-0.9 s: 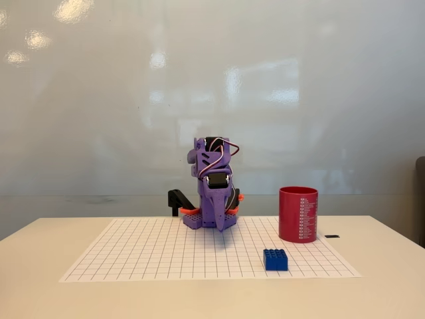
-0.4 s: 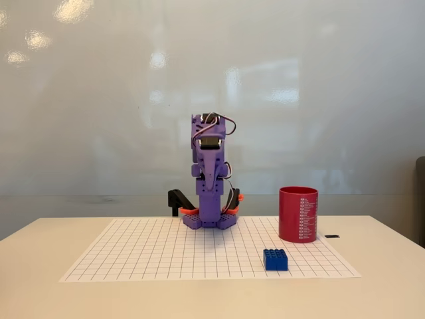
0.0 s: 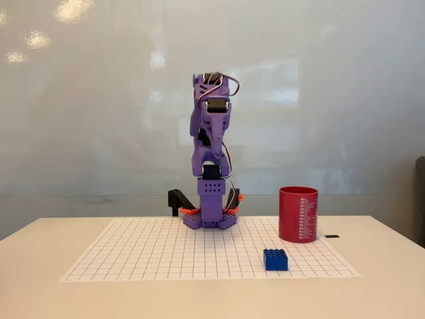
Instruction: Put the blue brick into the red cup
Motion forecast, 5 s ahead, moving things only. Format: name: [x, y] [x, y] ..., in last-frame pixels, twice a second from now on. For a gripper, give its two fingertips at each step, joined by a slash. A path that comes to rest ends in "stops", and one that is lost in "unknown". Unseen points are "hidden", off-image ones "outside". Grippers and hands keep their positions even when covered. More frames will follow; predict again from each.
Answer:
blue brick: [276, 260] [276, 260] [276, 260] [276, 260] [276, 260] [275, 259] [266, 246] [252, 199] [275, 153] [295, 162] [302, 168]
gripper: [220, 158]/[220, 158] [255, 203]/[255, 203] [282, 227]/[282, 227] [276, 243]/[276, 243] [266, 242]/[285, 258] [257, 256]/[281, 278] [257, 260]/[265, 267] [239, 204]/[246, 201] [266, 163]/[276, 158] [295, 173]/[307, 169] [302, 181]/[316, 177]

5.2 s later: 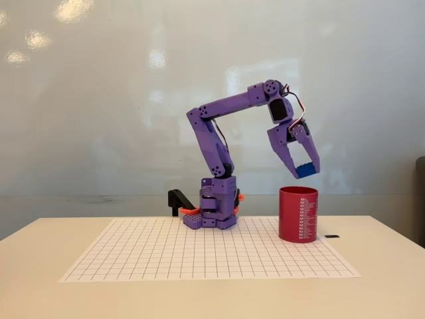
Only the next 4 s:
gripper: [301, 180]/[316, 176] [297, 175]/[341, 165] [297, 179]/[298, 178] [293, 185]/[293, 185] [224, 142]/[224, 142] [209, 100]/[209, 100] [208, 186]/[208, 186] [212, 231]/[212, 231] [212, 231]/[212, 231]

